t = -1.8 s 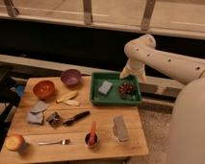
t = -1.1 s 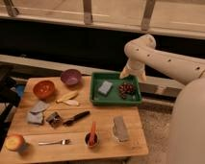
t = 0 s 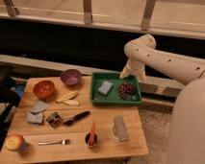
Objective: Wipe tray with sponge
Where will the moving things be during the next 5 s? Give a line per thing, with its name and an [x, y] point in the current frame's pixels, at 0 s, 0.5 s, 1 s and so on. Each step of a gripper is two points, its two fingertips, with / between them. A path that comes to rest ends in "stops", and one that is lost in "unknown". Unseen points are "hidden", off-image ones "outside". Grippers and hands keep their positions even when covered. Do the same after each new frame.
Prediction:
robot's right gripper: [124, 77]/[145, 81] [122, 77]/[143, 80] [108, 76]/[128, 78] [104, 74]/[123, 79] [101, 77]/[119, 82] [98, 77]/[116, 82] [99, 76]/[116, 82] [101, 77]/[117, 83] [102, 77]/[118, 83] [103, 80]/[116, 85] [108, 83]/[113, 85]

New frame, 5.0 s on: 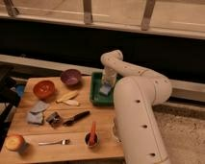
blue sponge: [106, 88] [109, 87] [109, 88] [109, 89] [112, 89] [104, 87] [109, 90] [110, 90] [104, 88] [100, 92] [109, 93]
robot's right gripper: [108, 83]/[113, 85] [110, 81]/[115, 82] [107, 79]/[112, 81] [107, 81]/[112, 83] [114, 82]/[119, 84] [107, 81]/[112, 83] [108, 85]/[113, 86] [114, 84]/[119, 86] [104, 80]/[109, 82] [102, 84]/[107, 86] [112, 87]/[117, 89]

